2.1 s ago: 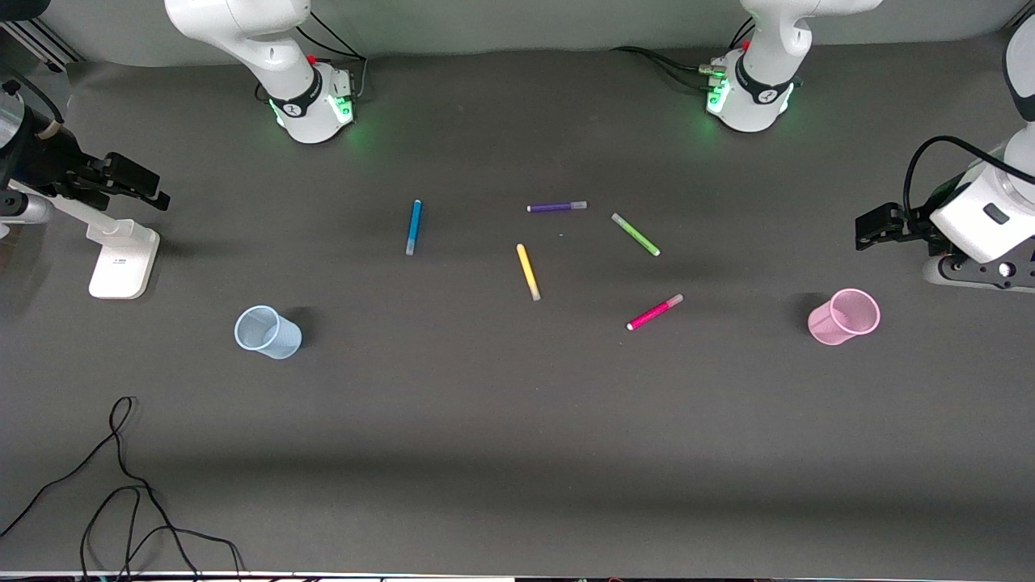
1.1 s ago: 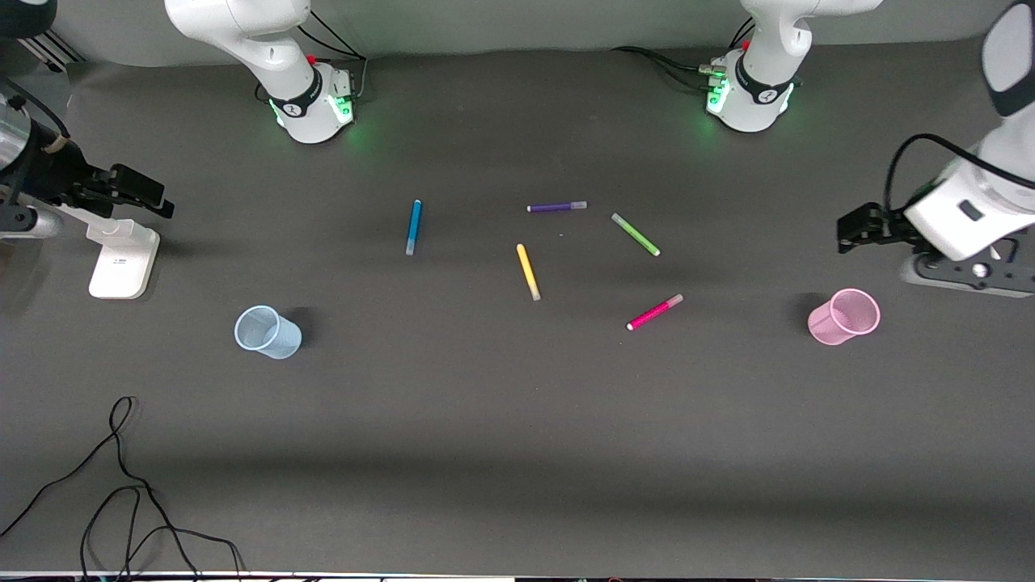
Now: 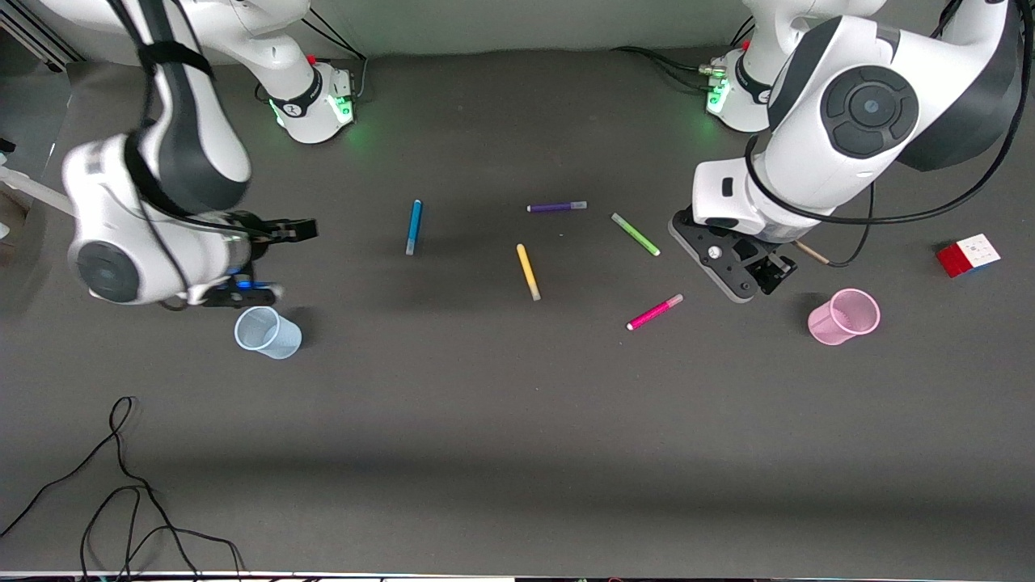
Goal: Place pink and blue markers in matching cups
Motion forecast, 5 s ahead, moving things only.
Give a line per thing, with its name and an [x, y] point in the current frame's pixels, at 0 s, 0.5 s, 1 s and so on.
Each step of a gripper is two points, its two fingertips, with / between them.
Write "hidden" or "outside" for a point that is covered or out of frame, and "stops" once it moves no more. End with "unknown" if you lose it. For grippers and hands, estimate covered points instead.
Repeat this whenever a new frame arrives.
blue marker: [414, 228] [414, 228] [414, 228] [414, 228] [414, 228] [414, 228] [401, 234] [304, 271] [207, 292] [207, 286] [246, 285]
pink marker: [655, 312] [655, 312] [655, 312] [655, 312] [655, 312] [655, 312] [663, 325] [688, 328] [775, 317] [895, 295] [904, 278]
robot's left gripper: [700, 235]/[743, 280] [679, 254]/[715, 298] [661, 275]/[692, 313] [653, 284]/[680, 318] [656, 294]/[681, 327] [656, 299]/[681, 328] [666, 309]/[673, 316] [683, 316]/[689, 322] [781, 298]/[790, 302] [893, 275]/[903, 277] [902, 260]/[912, 261]
robot's right gripper: [264, 225]/[313, 224] [341, 216]/[386, 217] [374, 216]/[415, 218] [395, 213]/[429, 215] [409, 210]/[429, 212] [415, 211]/[424, 212] [401, 217]/[408, 218] [306, 253]/[314, 256] [225, 270]/[230, 275] [227, 263]/[230, 269] [257, 262]/[261, 267]

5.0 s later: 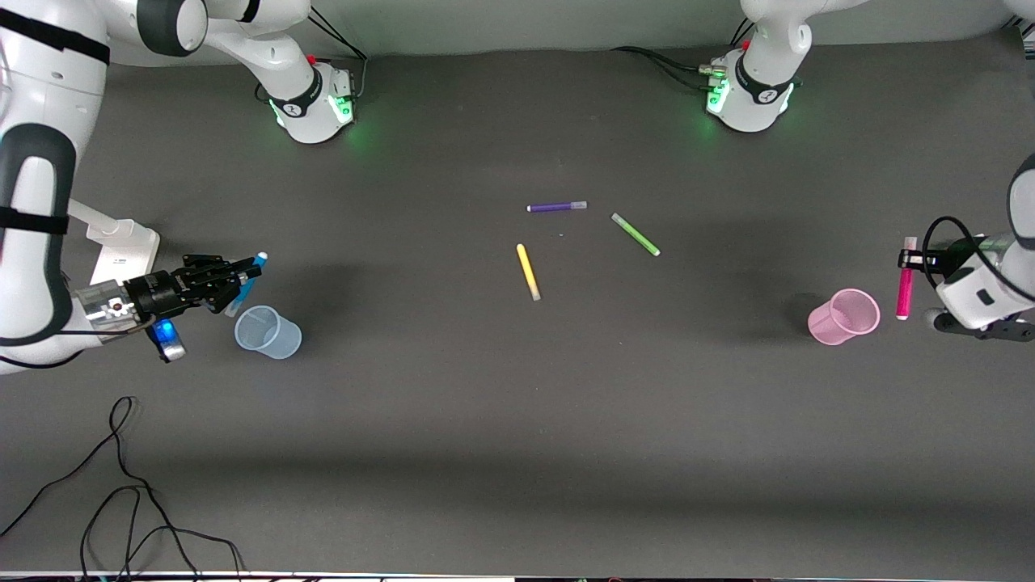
blue marker: [246, 285] [251, 286] [254, 296] [259, 302] [265, 308] [267, 325] stops
pink marker: [906, 278] [881, 276] [867, 285] [855, 287] [849, 307] stops
robot's left gripper: [902, 260]/[912, 262] [878, 260]/[888, 261] [866, 269]/[876, 269] [855, 270]/[864, 271] [846, 278]/[885, 280] [875, 297]/[930, 299] [915, 295]/[978, 296] [906, 256]/[974, 260] [855, 240]/[922, 246] [863, 239]/[930, 244] [867, 240]/[934, 244]
robot's right gripper: [257, 263]/[261, 268] [260, 264]/[263, 268] [261, 273]/[265, 278] [267, 281]/[271, 286] [275, 286]/[279, 290] [268, 282]/[281, 297] [240, 281]/[260, 300] [159, 260]/[191, 276] [113, 248]/[157, 258] [93, 243]/[142, 250] [94, 220]/[149, 221]

